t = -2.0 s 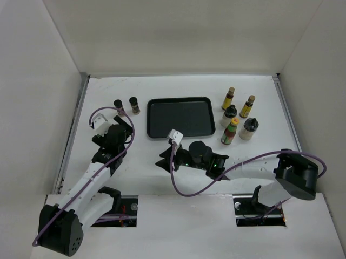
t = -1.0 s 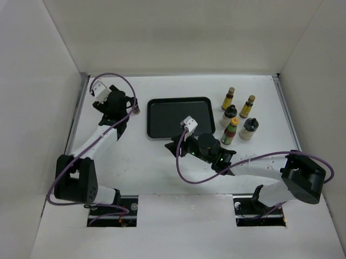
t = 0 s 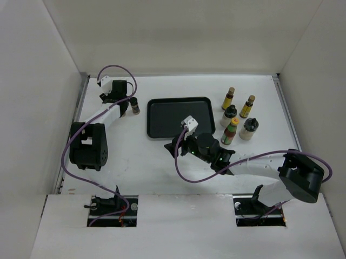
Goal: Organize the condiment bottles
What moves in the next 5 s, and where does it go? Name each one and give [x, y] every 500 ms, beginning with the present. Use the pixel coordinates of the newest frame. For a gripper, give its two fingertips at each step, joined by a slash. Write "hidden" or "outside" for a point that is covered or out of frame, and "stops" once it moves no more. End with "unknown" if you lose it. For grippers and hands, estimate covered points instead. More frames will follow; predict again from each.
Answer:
dark-capped spice jar: [119, 108] [119, 108] hidden hidden hidden hidden [155, 105] [155, 105] [155, 105] [155, 105] hidden
robot's left gripper: [113, 105]/[120, 101] [106, 105]/[112, 100] [132, 75]/[139, 70] [155, 97]/[162, 94] [153, 100]/[159, 98] [148, 100]/[161, 96] [121, 92]/[133, 84] [126, 106]/[137, 100] [128, 106]/[134, 103] [128, 108]/[135, 105] [152, 115]/[159, 113]
robot's right gripper: [164, 145]/[175, 136] [165, 144]/[176, 135] [171, 138]/[184, 130] [177, 132]/[191, 126] stops

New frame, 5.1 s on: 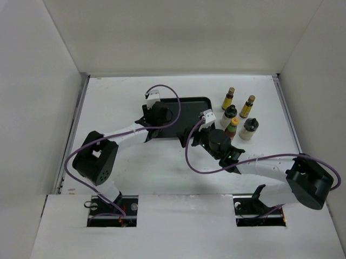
red sauce bottle with yellow cap: [230, 132] [230, 132] [230, 132] [230, 132] [230, 132] [228, 130] [214, 121] [178, 104] [171, 100] stops
robot's left gripper: [153, 116]/[160, 115] [154, 118]/[163, 117] [148, 119]/[165, 117] [138, 121]/[143, 119] [131, 137]/[145, 131] [132, 137]/[147, 131] [131, 138]/[146, 131] stops
robot's right gripper: [177, 132]/[192, 126] [178, 131]/[194, 124] [188, 126]/[198, 122] [205, 115]/[219, 114] [225, 113]/[244, 117] [231, 118]/[238, 119] [216, 103]/[223, 103] [175, 91]/[181, 90] [167, 84]/[174, 83] [159, 87]/[172, 84] [190, 82]/[209, 83]

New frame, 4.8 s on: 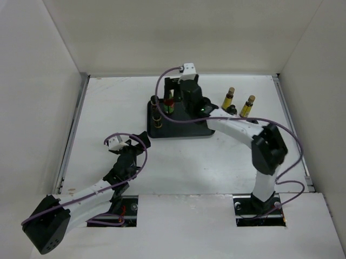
white shaker with black lid: [229, 116] [229, 116] [228, 115] [220, 109] [187, 100] [183, 103] stops
beige shaker with black lid: [249, 129] hidden [249, 129] [249, 129] [249, 129] hidden [249, 129] [249, 129] hidden [212, 103] [204, 103]
robot's left gripper: [130, 139]/[145, 131] [131, 140]/[146, 133] [131, 141]/[147, 134] [132, 141]/[148, 134] [133, 141]/[148, 134] [133, 141]/[148, 135] [133, 141]/[149, 135] [137, 143]/[153, 137] stops
robot's right gripper: [166, 86]/[184, 83] [227, 100]/[244, 105] [225, 109]/[237, 111] [216, 98]/[229, 100] [183, 93]/[194, 93] [176, 96]/[189, 96] [199, 90]/[217, 93] [247, 118]/[264, 127] [244, 123]/[257, 129] [228, 111]/[241, 115] [198, 96]/[211, 98]

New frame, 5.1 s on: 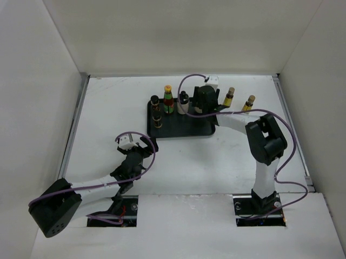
slim yellow-label bottle: [228, 99] [228, 99] [228, 99] [228, 99] [228, 102] [221, 108] [176, 120] [169, 120] stops
robot's left gripper: [138, 142]/[154, 136] [138, 142]/[154, 136] [138, 142]/[154, 137] [139, 143]/[155, 137] [139, 142]/[155, 137] [137, 141]/[153, 135] [132, 139]/[147, 132] [132, 139]/[147, 132] [132, 139]/[147, 132] stops
robot's right gripper: [197, 99]/[209, 100] [195, 98]/[210, 99] [217, 80]/[234, 85] [225, 92]/[236, 94] [229, 90]/[234, 91] [225, 99]/[231, 100] [173, 112]/[179, 111] [164, 112]/[172, 110] [180, 102]/[197, 101] [247, 96]/[263, 103] [248, 98]/[254, 100]

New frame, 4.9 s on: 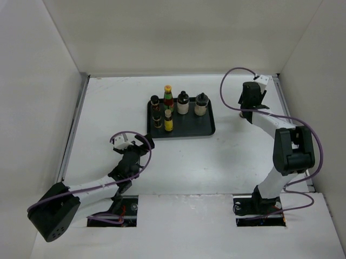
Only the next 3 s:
slim yellow-label bottle: [247, 107] [233, 109] [191, 116] [184, 119] stops
robot's left gripper: [134, 140]/[149, 133] [134, 141]/[150, 134] [135, 141]/[150, 134] [135, 141]/[151, 134] [136, 140]/[151, 133] [138, 142]/[155, 137] [148, 146]/[166, 143]
robot's right gripper: [247, 98]/[256, 101] [234, 101]/[240, 102] [189, 108]/[195, 108] [181, 111]/[187, 110] [183, 105]/[202, 104] [229, 113]/[245, 121] [229, 113]/[244, 122]

